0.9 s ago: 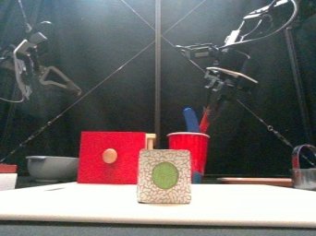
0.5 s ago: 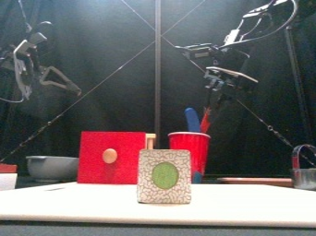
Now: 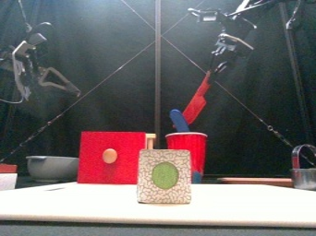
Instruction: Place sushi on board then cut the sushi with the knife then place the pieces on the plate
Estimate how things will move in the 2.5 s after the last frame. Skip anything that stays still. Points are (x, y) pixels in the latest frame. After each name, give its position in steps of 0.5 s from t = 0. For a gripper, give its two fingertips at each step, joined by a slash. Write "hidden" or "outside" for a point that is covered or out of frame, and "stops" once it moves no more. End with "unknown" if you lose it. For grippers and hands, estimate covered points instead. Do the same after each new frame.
red plastic knife: (196, 102) (179, 91) (162, 79) (150, 83) (148, 85) (148, 86)
left gripper: (80, 93)/(77, 95) (85, 72)/(88, 84) (90, 51)/(98, 73) (117, 76)/(112, 95) (128, 84)/(117, 99) (130, 94)/(123, 98)
right gripper: (208, 75)/(212, 78) (204, 68)/(208, 68) (200, 60)/(203, 59) (189, 63)/(192, 62) (187, 65)/(191, 64) (186, 65)/(190, 64)

